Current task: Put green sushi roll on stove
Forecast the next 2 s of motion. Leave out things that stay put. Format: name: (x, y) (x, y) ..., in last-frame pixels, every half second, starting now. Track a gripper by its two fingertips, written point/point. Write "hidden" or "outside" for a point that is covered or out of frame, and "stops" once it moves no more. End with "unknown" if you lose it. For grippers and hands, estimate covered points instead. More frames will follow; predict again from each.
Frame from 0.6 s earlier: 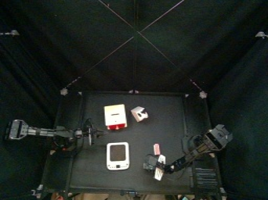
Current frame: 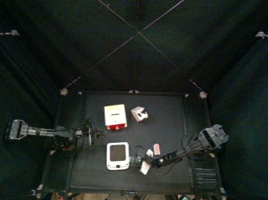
green sushi roll: (134, 160) (122, 155) (118, 152) stops
robot's right gripper: (133, 166)/(136, 158) (120, 160)/(123, 154) (117, 157)/(120, 150) stops

